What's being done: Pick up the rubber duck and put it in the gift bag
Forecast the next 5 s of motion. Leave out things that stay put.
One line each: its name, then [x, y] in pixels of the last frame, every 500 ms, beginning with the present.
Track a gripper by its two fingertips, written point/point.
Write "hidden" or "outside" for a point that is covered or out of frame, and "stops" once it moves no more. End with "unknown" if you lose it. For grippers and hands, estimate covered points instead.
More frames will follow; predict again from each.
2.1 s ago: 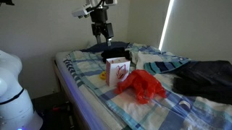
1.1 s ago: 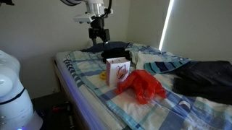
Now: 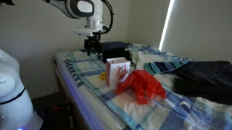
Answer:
white gift bag with red handles: [118, 71] [118, 71] [118, 71] [119, 71] [120, 70] [122, 69] [123, 69] [124, 69] stops
gripper: [100, 59]/[90, 56] [99, 65]/[89, 62] [100, 66]/[90, 64] [101, 67]/[91, 64] [103, 73]/[94, 70] [106, 73]/[97, 70] [107, 74]/[98, 71] [108, 74]/[99, 71] [110, 75]/[101, 72] [110, 78]/[102, 75] [108, 78]/[103, 76]

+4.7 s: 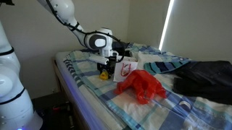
yellow rubber duck: [104, 75] [104, 75] [104, 75] [104, 75] [104, 75] [104, 75] [104, 75] [104, 75] [104, 73] [103, 71] [104, 69]
gripper: [110, 78]/[102, 76] [108, 76]/[103, 75] [108, 65]/[103, 64] [110, 54]/[105, 54] [109, 56]/[99, 56] [104, 68]/[95, 65] [107, 73]/[98, 70] [109, 77]/[101, 74] [107, 77]/[103, 75] [107, 74]/[103, 73] [106, 72]/[103, 71]

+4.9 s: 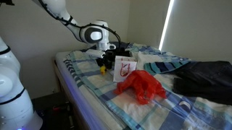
yellow rubber duck: [103, 70] [105, 64] [106, 58] [108, 54] [108, 52] [111, 48] [117, 40] [123, 44] [127, 49] [127, 54] hidden
gripper: [106, 72]/[103, 71] [107, 71]/[103, 70] [108, 64]/[105, 63] [111, 54]/[107, 54] [110, 55]/[107, 55] [113, 49]/[110, 48] [120, 41]/[116, 41] [126, 45]/[123, 45] [129, 52]/[126, 52] [129, 57]/[126, 56] [128, 58]/[126, 57]

